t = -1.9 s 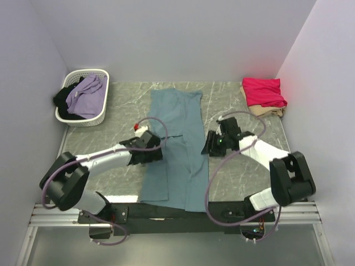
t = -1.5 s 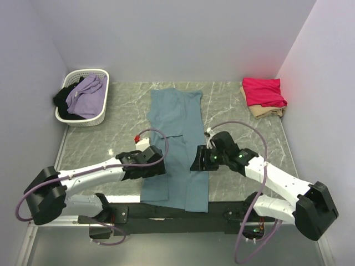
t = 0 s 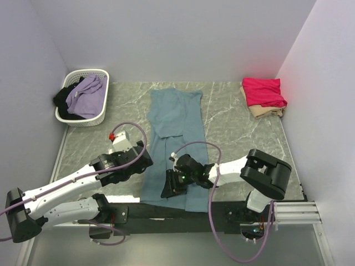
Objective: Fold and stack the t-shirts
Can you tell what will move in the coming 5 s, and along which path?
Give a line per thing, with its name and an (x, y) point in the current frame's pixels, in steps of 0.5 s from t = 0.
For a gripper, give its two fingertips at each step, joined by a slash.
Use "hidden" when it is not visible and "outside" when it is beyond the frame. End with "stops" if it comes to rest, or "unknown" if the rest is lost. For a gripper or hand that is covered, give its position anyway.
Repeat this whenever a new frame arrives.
robot's left gripper: (130, 166)/(149, 158) (130, 167)/(149, 159) (131, 168)/(149, 160) (131, 168)/(150, 160) (135, 174)/(154, 169) (138, 179)/(158, 176) (143, 190)/(162, 189) (141, 208)/(161, 209) (147, 212)/(165, 213) (144, 212)/(164, 212) (142, 212)/(161, 210)
robot's right gripper: (161, 196)/(165, 196) (163, 198)/(163, 198) (164, 207)/(164, 207) (169, 207)/(176, 205) (196, 182)/(207, 183) (200, 185)/(210, 185) (203, 185)/(212, 186) (209, 199)/(218, 200) (204, 206)/(211, 207) stops

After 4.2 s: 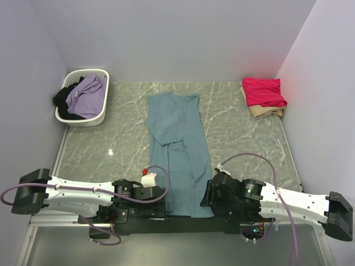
blue-grey t-shirt: (177, 158) (177, 158) (177, 158) (177, 153) (177, 146) (177, 139) (176, 134) (176, 130) stops
robot's left gripper: (146, 212)/(165, 213) (142, 212)/(161, 211) (144, 212)/(157, 211) (153, 210)/(153, 210) (158, 190)/(158, 190) (154, 165)/(154, 165) (157, 142)/(157, 142) (152, 133)/(154, 132) (145, 124)/(161, 121) (154, 134)/(170, 132) (157, 138)/(172, 137)
robot's right gripper: (201, 206)/(208, 207) (204, 206)/(211, 208) (205, 208)/(211, 209) (209, 208)/(209, 208) (205, 193)/(205, 193) (205, 166)/(205, 166) (200, 141)/(200, 141) (196, 128)/(201, 129) (195, 122)/(202, 122) (192, 136)/(198, 137) (190, 141)/(197, 141)

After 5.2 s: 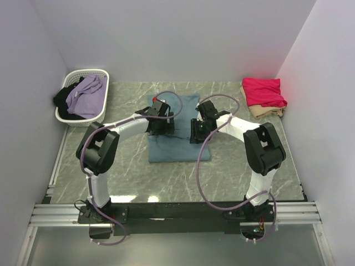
blue-grey t-shirt: (176, 129) (176, 129) (176, 129) (176, 129) (176, 129) (176, 129) (176, 129) (175, 132) (172, 135) (172, 136) (172, 139)
robot's left gripper: (158, 134)/(173, 133) (154, 124)/(170, 122) (146, 115)/(162, 112) (136, 152)/(152, 148) (144, 155)/(159, 150) (150, 157)/(164, 153) (156, 157)/(168, 153) (157, 164)/(159, 163) (149, 166)/(162, 163) (156, 171)/(157, 170) (155, 174)/(155, 174)
robot's right gripper: (191, 142)/(197, 142) (186, 125)/(192, 125) (195, 117)/(202, 117) (208, 146)/(218, 147) (205, 150)/(214, 153) (201, 153)/(209, 156) (202, 157)/(204, 157) stops

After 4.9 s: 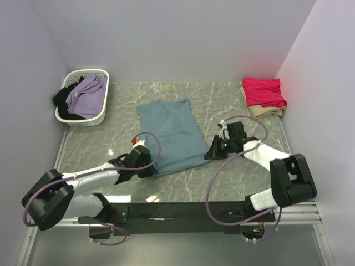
blue-grey t-shirt: (172, 137) (173, 144) (174, 149) (174, 140) (173, 134) (172, 127) (171, 120) (171, 120) (171, 120) (170, 120) (169, 117)
robot's left gripper: (156, 172)/(156, 172) (152, 176)/(152, 176) (150, 170)/(150, 170) (147, 147)/(147, 147) (151, 123)/(151, 123) (149, 114)/(149, 114) (142, 106)/(149, 103) (151, 97)/(158, 94) (158, 116)/(165, 113) (154, 110)/(161, 108) (150, 102)/(157, 100)
robot's right gripper: (205, 157)/(205, 157) (200, 162)/(200, 162) (201, 165)/(201, 165) (202, 142)/(202, 142) (198, 123)/(198, 123) (194, 111)/(194, 111) (197, 99)/(204, 101) (191, 100)/(198, 101) (183, 103)/(190, 104) (180, 104)/(186, 105) (177, 102)/(184, 104)

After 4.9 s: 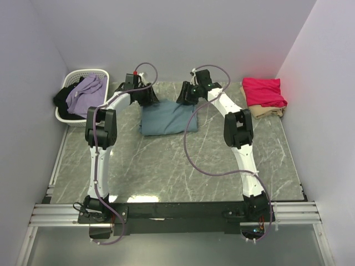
robot's left gripper: (152, 104)/(159, 102) (144, 101)/(152, 98) (155, 85)/(163, 85) (159, 116)/(166, 114) (159, 107)/(166, 106) (153, 107)/(161, 106) (152, 105)/(159, 104) (144, 95)/(153, 94) (142, 125)/(150, 122) (138, 129)/(148, 125) (131, 133)/(144, 128)
robot's right gripper: (177, 102)/(184, 104) (176, 98)/(184, 100) (177, 94)/(186, 95) (183, 104)/(192, 105) (182, 116)/(191, 118) (188, 118)/(198, 120) (195, 126)/(206, 128) (188, 126)/(199, 128) (184, 122)/(193, 125) stops

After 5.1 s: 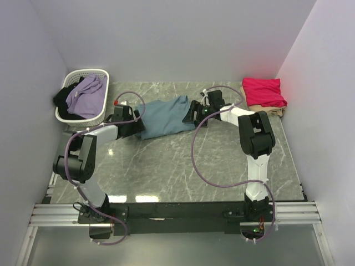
blue-grey t-shirt: (166, 117) (166, 117) (169, 118) (174, 137) (177, 150) stops
robot's left gripper: (132, 133)/(145, 128) (145, 131)/(156, 127) (155, 130)/(156, 130) (155, 146)/(155, 146) (150, 164)/(159, 162) (139, 153)/(153, 149) (158, 137)/(170, 135) (160, 139)/(172, 137) (155, 134)/(167, 133) (150, 130)/(163, 129) (155, 117)/(168, 117)
robot's right gripper: (183, 122)/(191, 126) (182, 122)/(191, 125) (185, 127)/(185, 127) (195, 150)/(195, 150) (199, 162)/(207, 164) (204, 154)/(215, 157) (198, 138)/(200, 138) (195, 138)/(197, 138) (201, 136)/(203, 137) (205, 134)/(208, 135) (202, 124)/(206, 125)

